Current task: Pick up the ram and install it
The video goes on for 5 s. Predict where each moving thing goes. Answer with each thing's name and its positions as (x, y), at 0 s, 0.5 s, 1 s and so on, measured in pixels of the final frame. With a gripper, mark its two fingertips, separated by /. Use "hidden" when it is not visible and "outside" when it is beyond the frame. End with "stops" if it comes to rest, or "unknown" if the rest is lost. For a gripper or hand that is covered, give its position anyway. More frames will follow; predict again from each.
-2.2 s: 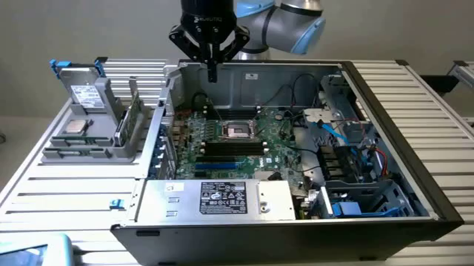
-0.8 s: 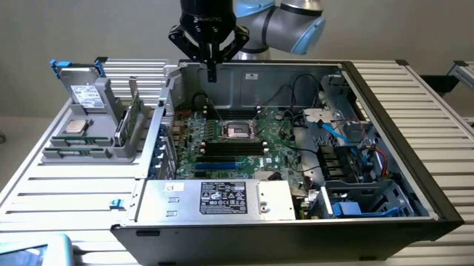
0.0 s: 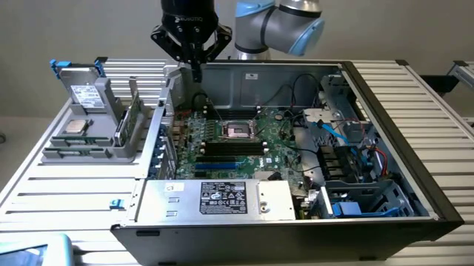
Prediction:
gripper: (198, 78)/(197, 78) (185, 78)/(185, 78) (173, 78)/(172, 78) (162, 79)/(161, 79) (152, 79)/(151, 79) (139, 79)/(139, 79) (127, 79)/(126, 79) (114, 80)/(114, 80) (102, 81)/(101, 81) (89, 84)/(88, 84) (77, 86)/(76, 86)

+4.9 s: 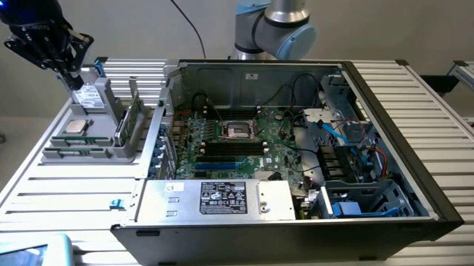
gripper: (79, 86)/(79, 86) (68, 88)/(67, 88) (59, 90)/(59, 90) (54, 89)/(54, 89) (50, 88)/(50, 88) stops

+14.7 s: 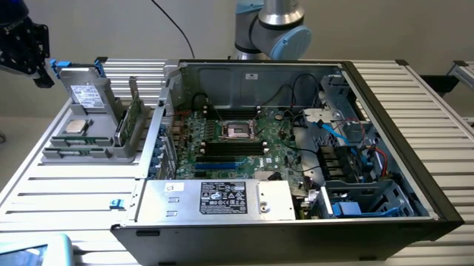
gripper: (46, 85)/(46, 85) (46, 85)/(46, 85) (46, 85)/(46, 85) (47, 84)/(45, 87) (50, 80)/(41, 90) (52, 81)/(41, 93) (54, 83)/(43, 95) (56, 86)/(45, 98) (58, 90)/(47, 102) (58, 97)/(47, 109) (58, 101)/(47, 114)

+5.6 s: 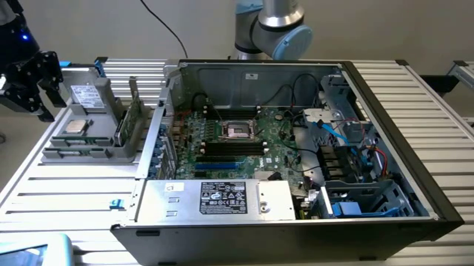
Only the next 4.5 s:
gripper: (60, 107)/(48, 120) (63, 110)/(52, 123) (65, 113)/(55, 126) (68, 116)/(57, 129) (70, 119)/(60, 132) (72, 122)/(62, 135) (74, 125)/(64, 138) (76, 128)/(66, 141) (77, 131)/(68, 144) (79, 134)/(70, 147)

